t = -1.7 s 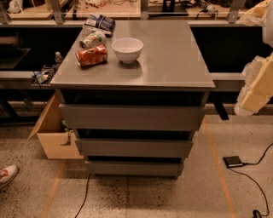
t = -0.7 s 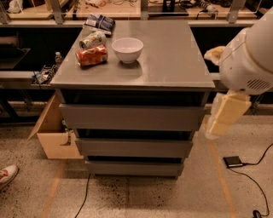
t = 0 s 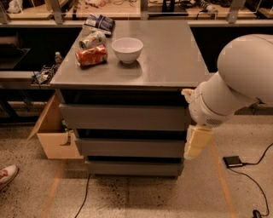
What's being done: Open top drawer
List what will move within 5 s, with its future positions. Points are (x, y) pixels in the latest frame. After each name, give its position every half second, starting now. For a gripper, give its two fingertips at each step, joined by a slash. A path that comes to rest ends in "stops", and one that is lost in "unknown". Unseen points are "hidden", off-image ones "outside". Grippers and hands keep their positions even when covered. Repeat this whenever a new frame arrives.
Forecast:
robot gripper with yellow fingers: (183, 92)/(188, 157) (179, 94)/(185, 157) (174, 100)/(180, 157) (168, 105)/(174, 156) (165, 103)/(168, 151) (162, 99)/(164, 145) (160, 101)/(160, 138) (159, 103)/(157, 132) (158, 104)/(157, 125) (158, 105)/(157, 121) (158, 107)/(157, 123)

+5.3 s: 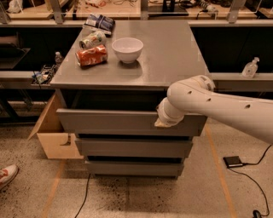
gray top drawer: (134, 99) (133, 103) (133, 106) (133, 109) (133, 112) (132, 122) (131, 132) (131, 135) stops
robot gripper with yellow fingers: (158, 108)/(157, 125) (158, 113)/(157, 130) (157, 119)/(157, 136) (158, 123)/(158, 141) (159, 128)/(159, 146) (162, 142)/(161, 161) (164, 156)/(163, 175) (165, 161)/(163, 181) (165, 161)/(163, 181) (165, 161)/(163, 188) (170, 152)/(165, 201)

